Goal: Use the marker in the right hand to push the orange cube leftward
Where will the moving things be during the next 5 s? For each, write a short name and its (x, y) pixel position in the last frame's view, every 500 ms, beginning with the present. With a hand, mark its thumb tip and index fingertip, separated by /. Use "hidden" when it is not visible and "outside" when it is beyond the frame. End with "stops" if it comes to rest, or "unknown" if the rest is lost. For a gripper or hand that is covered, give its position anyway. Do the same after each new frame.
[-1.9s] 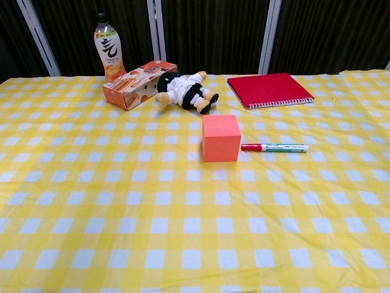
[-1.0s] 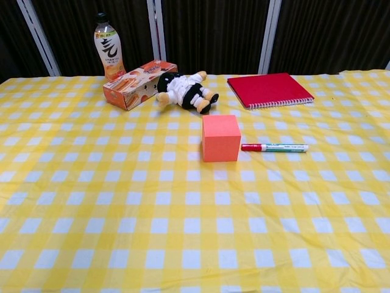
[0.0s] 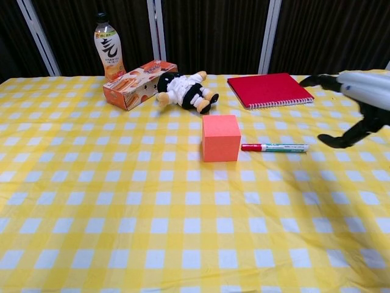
orange cube: (221, 139) (221, 139) (221, 139) (221, 139) (221, 139) (221, 139) (221, 139) (219, 139) (203, 139) (185, 141) (183, 141)
marker with red cap: (275, 148) (275, 148) (275, 148) (275, 148) (275, 148) (274, 145) (281, 136) (280, 132) (254, 138) (238, 137) (252, 138)
five-fingered robot hand: (319, 137)/(300, 84) (269, 139)/(257, 101) (268, 145)/(260, 118) (267, 150)/(261, 131) (264, 153)/(261, 140) (262, 149)/(260, 140) (269, 139)/(268, 131) (268, 134)/(266, 126) (242, 139)/(240, 131) (226, 140)/(225, 131) (240, 139)/(240, 131)

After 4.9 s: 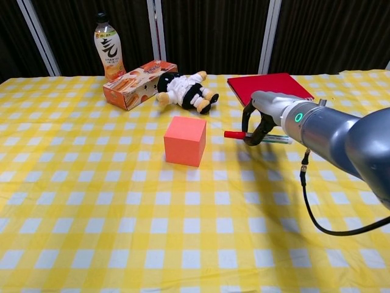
orange cube: (185, 141) (176, 142) (149, 148) (142, 151) (141, 151) (141, 151) (139, 152) (120, 157) (106, 161) stops
marker with red cap: (258, 137) (231, 138) (201, 147) (210, 147) (218, 142) (214, 137) (201, 143) (173, 158) (153, 166) (180, 150) (267, 127)
five-fingered robot hand: (246, 139)/(245, 131) (220, 140)/(219, 132) (189, 149)/(188, 141) (198, 150)/(198, 141) (206, 145)/(205, 136) (202, 141)/(200, 133) (189, 147)/(188, 138) (162, 163)/(161, 154) (143, 172)/(142, 162) (169, 155)/(167, 145) (255, 132)/(252, 123)

